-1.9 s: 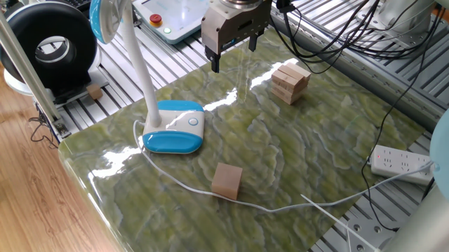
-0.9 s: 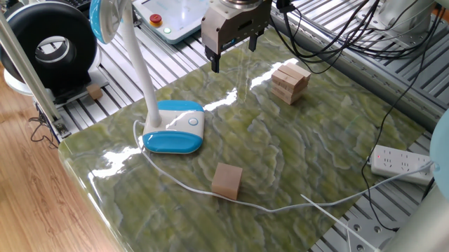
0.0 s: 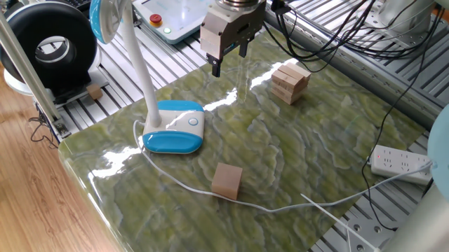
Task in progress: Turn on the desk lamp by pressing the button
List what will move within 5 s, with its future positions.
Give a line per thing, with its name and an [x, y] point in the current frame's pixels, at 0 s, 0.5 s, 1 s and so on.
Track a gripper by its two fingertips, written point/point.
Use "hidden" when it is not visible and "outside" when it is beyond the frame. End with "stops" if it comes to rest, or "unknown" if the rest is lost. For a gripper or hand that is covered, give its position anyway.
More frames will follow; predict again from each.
gripper: [228, 63]/[230, 62] [231, 61]/[233, 59] [230, 47]/[229, 45] [224, 46]/[222, 44] [227, 58]/[227, 56] [226, 62]/[228, 60] [221, 60]/[222, 58] [210, 62]/[211, 60] [214, 77]/[214, 75] [222, 79]/[222, 77] [217, 82]/[218, 80]

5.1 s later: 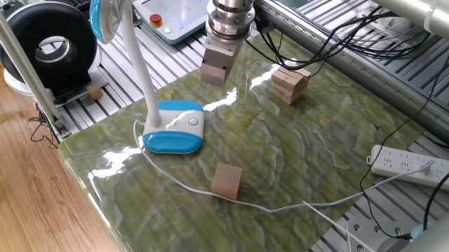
gripper: [217, 82]/[218, 80] [228, 77]/[235, 66] [224, 88]/[242, 65] [234, 89]/[244, 65] [248, 89]/[237, 65] [239, 90]/[219, 68] [232, 95]/[212, 71] [228, 95]/[209, 70] [230, 95]/[214, 70] stops

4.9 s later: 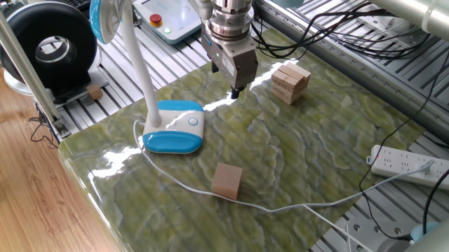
gripper: [231, 94]/[213, 69] [230, 97]/[208, 67] [226, 100]/[202, 69] [226, 101]/[202, 70] [231, 101]/[205, 71] [236, 101]/[209, 72] [237, 101]/[209, 72] [231, 92]/[211, 68] [234, 95]/[206, 66] [232, 96]/[205, 67] [211, 89]/[190, 66]

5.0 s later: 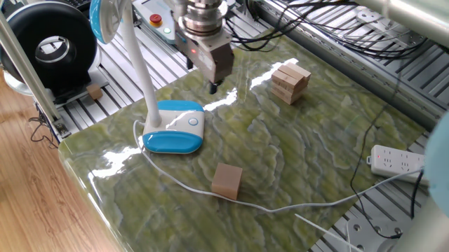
gripper: [210, 89]/[189, 66] [201, 98]/[183, 75] [207, 112]/[191, 89] [210, 114]/[193, 91] [203, 107]/[187, 84] [197, 100]/[182, 78] [197, 106]/[183, 83] [192, 102]/[178, 77] [184, 88]/[169, 62] [183, 76]/[166, 49] [182, 93]/[170, 68]

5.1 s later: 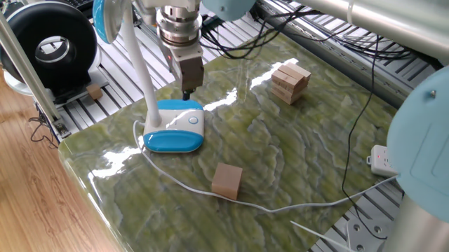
gripper: [183, 95]/[171, 69] [187, 103]/[185, 78] [185, 99]/[195, 77] [192, 90]/[205, 69] [194, 88]/[209, 67] [197, 87]/[211, 66] [198, 84]/[209, 67] [197, 83]/[208, 67] [185, 78]/[204, 59] [169, 70]/[187, 52] [166, 69]/[184, 50]

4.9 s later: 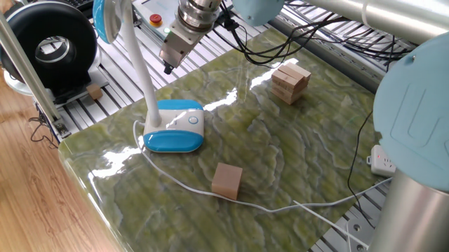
gripper: [166, 69]/[184, 50] [168, 70]/[185, 51] [172, 71]/[186, 57] [169, 71]/[182, 57] [167, 73]/[184, 54] [181, 81]/[200, 58] [194, 91]/[217, 70] [185, 85]/[210, 77] [190, 89]/[216, 80] [190, 98]/[217, 89] [189, 105]/[215, 96]

